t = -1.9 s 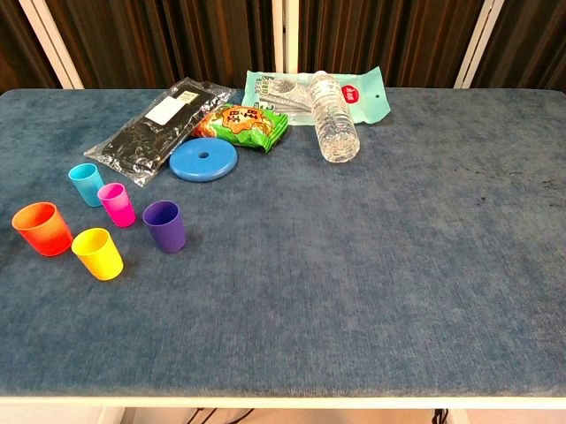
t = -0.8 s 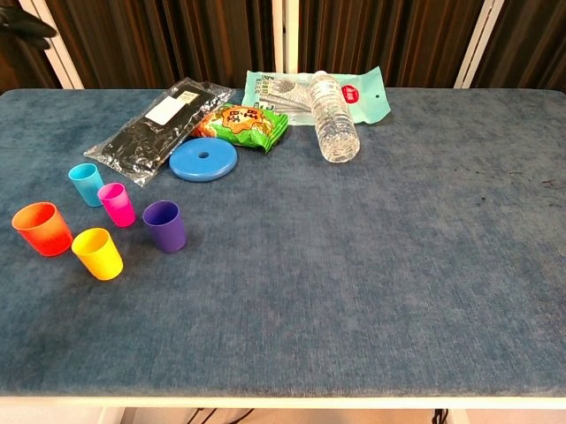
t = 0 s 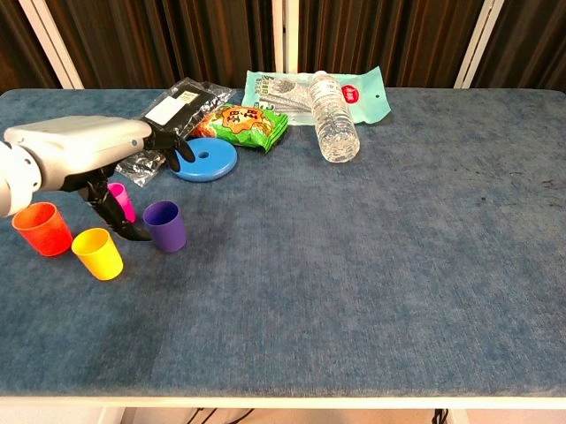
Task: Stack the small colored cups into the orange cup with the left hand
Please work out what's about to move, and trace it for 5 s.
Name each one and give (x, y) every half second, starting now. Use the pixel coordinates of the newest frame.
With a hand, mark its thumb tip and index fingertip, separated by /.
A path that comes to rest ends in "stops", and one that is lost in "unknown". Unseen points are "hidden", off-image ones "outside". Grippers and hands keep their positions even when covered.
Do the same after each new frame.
purple cup: (164, 226) (164, 226) (162, 219) (150, 185) (60, 167) (25, 186) (33, 212) (42, 228) stops
left robot hand: (149, 237)/(177, 169) (147, 238)/(164, 192) (151, 229)/(156, 195) (141, 196)/(136, 162) (50, 178)/(37, 146) (14, 196)/(3, 165) (10, 210)/(10, 180) (20, 209)/(36, 168) (60, 241)/(86, 191) (81, 268)/(104, 222) (82, 265)/(94, 229)

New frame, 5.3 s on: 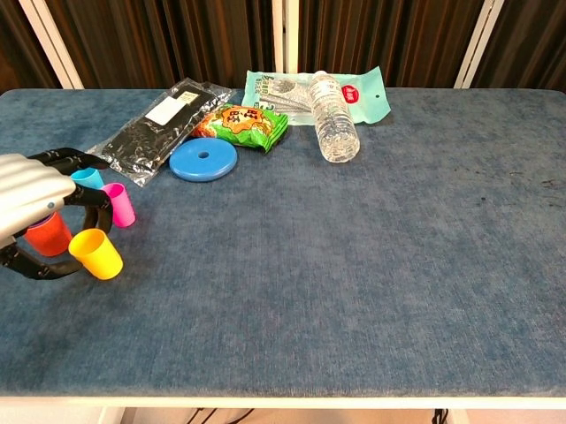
yellow cup: (96, 254) (71, 201) (20, 190) (30, 211) (39, 225) stops
light blue cup: (88, 185) (88, 185) (88, 185) (88, 185) (88, 185) (88, 185) (88, 185) (87, 185) (85, 178) (63, 158) (21, 162)
left robot hand: (81, 263)/(87, 232) (54, 212)/(58, 178) (6, 200)/(6, 167) (1, 209)/(9, 175) (21, 178)/(36, 134) (53, 168)/(69, 123) (73, 186)/(85, 150) (76, 191)/(81, 164) (75, 185)/(73, 161) (52, 165)/(44, 140) (12, 169)/(5, 141)

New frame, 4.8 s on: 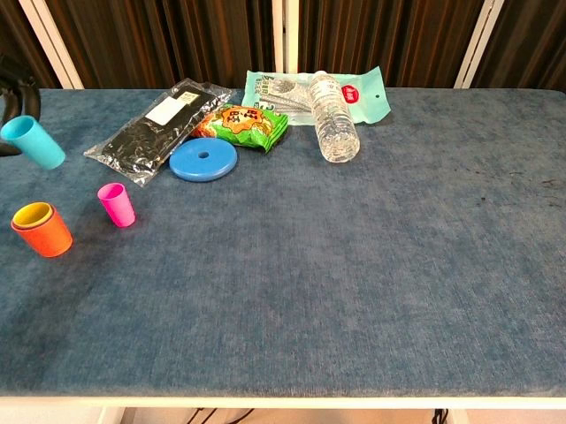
light blue cup: (33, 142) (3, 191) (16, 193) (38, 220) (38, 224) stops
pink cup: (117, 205) (117, 205) (117, 205) (117, 205) (117, 205) (117, 205) (117, 205) (116, 203) (114, 184) (38, 180) (15, 194)
left robot hand: (20, 149)/(9, 122) (0, 200)/(0, 170) (2, 203)/(0, 172) (6, 218)/(11, 193) (58, 197)/(75, 154) (97, 211)/(106, 175) (111, 216)/(109, 185) (109, 212)/(100, 191) (108, 193)/(94, 175) (31, 190)/(16, 165) (5, 204)/(0, 177)

